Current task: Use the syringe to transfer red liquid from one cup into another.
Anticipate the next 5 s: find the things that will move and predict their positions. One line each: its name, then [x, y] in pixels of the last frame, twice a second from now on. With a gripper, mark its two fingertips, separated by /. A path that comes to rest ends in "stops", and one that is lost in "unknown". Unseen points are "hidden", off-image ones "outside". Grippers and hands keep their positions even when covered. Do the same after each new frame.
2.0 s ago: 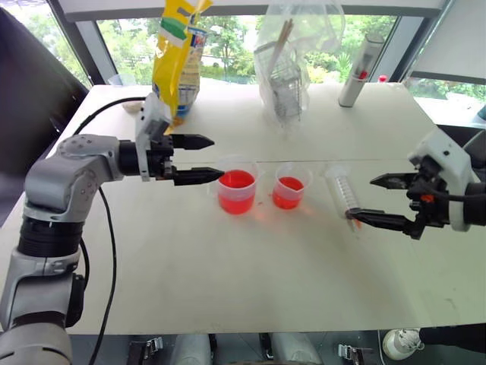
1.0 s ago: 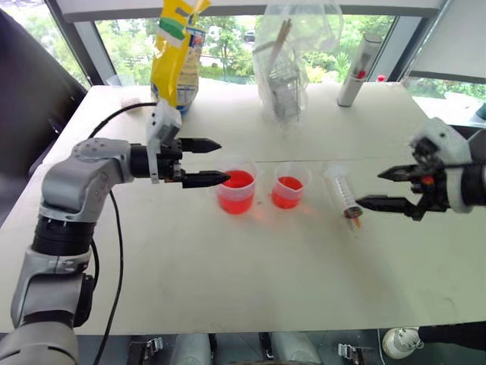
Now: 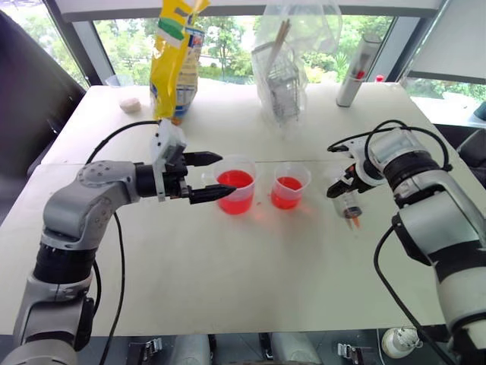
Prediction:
clear plastic syringe: [344, 192] [317, 161] [283, 122] [248, 104] [240, 132] [232, 155] [231, 157] [233, 151] [232, 149] stops
left gripper: [237, 188]/[223, 157] [231, 169]/[218, 138] [226, 146]/[214, 115] [219, 125]/[207, 94] [230, 131]/[219, 99] [241, 137]/[232, 106] [234, 132]/[232, 125] [237, 122]/[234, 114] [236, 116]/[233, 109] [236, 113]/[233, 106] [235, 110]/[232, 103]
right gripper: [327, 196]/[336, 185] [301, 163]/[316, 153] [266, 124]/[289, 113] [230, 108]/[258, 98] [224, 135]/[249, 126] [218, 158]/[241, 148] [217, 161]/[240, 150] [220, 156]/[243, 145] stops

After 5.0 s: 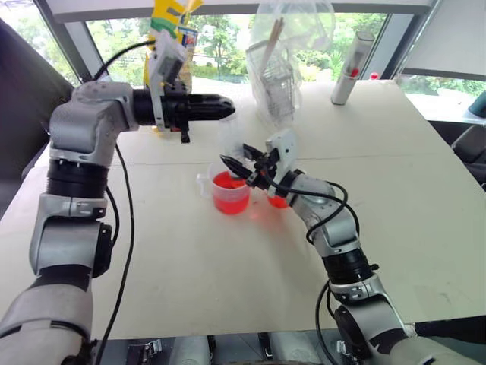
clear plastic syringe: [232, 146] [228, 146] [289, 80] [307, 125] [301, 133] [301, 134] [303, 135] [303, 134] [302, 139] [302, 135] [302, 133]
left gripper: [235, 110]/[232, 103] [220, 105]/[204, 75] [227, 124]/[212, 97] [266, 114]/[252, 86] [319, 88]/[306, 62] [313, 90]/[308, 81] [314, 91]/[311, 86] [318, 92]/[314, 86] [319, 101]/[315, 95] [312, 99]/[304, 84] [276, 104]/[260, 79]
right gripper: [220, 156]/[243, 144] [216, 156]/[238, 144] [269, 86]/[300, 80] [288, 130]/[316, 126] [284, 138]/[311, 133] [285, 138]/[312, 133] [286, 140]/[314, 135] [286, 135]/[313, 131] [286, 138]/[313, 134] [286, 134]/[314, 129] [284, 133]/[313, 128]

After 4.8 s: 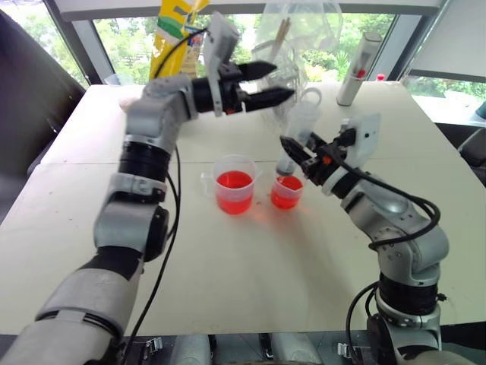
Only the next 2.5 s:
clear plastic syringe: [297, 138] [309, 125] [336, 153] [351, 180] [347, 188] [345, 192]
left gripper: [295, 92]/[277, 67] [248, 122]/[234, 97] [252, 154]/[239, 125] [251, 175]/[241, 143] [244, 173]/[232, 142] [235, 173]/[224, 141]
right gripper: [280, 136]/[308, 132] [289, 129]/[320, 122] [318, 153]/[336, 143] [335, 179]/[344, 167] [331, 177]/[338, 170] [333, 162]/[339, 157]

